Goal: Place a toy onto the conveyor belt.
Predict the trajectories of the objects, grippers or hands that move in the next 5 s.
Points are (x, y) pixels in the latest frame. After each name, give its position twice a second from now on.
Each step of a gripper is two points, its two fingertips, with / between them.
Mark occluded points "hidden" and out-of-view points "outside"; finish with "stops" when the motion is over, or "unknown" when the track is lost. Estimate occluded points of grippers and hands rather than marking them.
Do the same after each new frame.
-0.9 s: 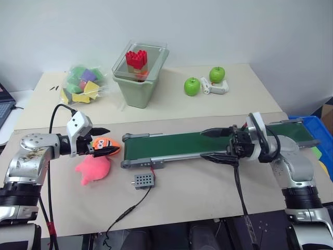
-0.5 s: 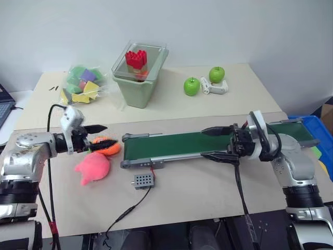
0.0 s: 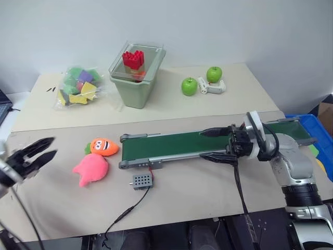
pink starfish plush toy: (94, 167) (94, 167) (96, 166) (92, 163) (78, 154) (103, 122) (126, 128) (137, 142) (134, 142) (141, 141) (164, 140)
left gripper: (55, 137)/(57, 151) (55, 177)/(60, 192) (82, 169)/(86, 183) (94, 161)/(95, 174) (83, 157)/(82, 163) (106, 130)/(104, 134) (121, 130)/(120, 134) (131, 136)/(125, 147) (128, 137)/(122, 148) (126, 136)/(121, 149) (107, 141)/(109, 155)

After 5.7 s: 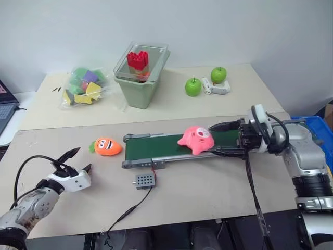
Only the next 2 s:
pink starfish plush toy: (197, 140) (223, 135) (248, 130) hidden (300, 124)
left gripper: (81, 147)/(92, 164) (86, 145)/(99, 161) (92, 137)/(105, 153) (108, 126)/(119, 142) (119, 114)/(130, 131)
right gripper: (208, 129)/(208, 150) (212, 128)/(211, 150) (215, 128)/(215, 149) stops

